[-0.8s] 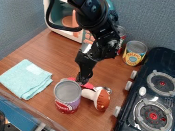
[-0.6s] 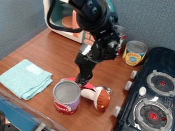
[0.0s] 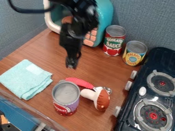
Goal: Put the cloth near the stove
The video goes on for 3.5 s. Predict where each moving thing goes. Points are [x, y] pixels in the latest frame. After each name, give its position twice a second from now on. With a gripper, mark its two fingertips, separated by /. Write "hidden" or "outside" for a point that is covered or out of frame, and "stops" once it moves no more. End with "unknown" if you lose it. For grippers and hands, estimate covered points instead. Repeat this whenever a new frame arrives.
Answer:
light blue cloth: [26, 79] [26, 79] [27, 79] [27, 78] [28, 77] [35, 69] [51, 61] [86, 66]
black robot gripper: [71, 69]/[72, 66] [40, 60]/[40, 56] [32, 69]/[32, 65] [24, 78]/[24, 74] [16, 88]/[17, 83] [24, 79]/[25, 75] [43, 69]/[43, 66] [77, 74]/[78, 70]

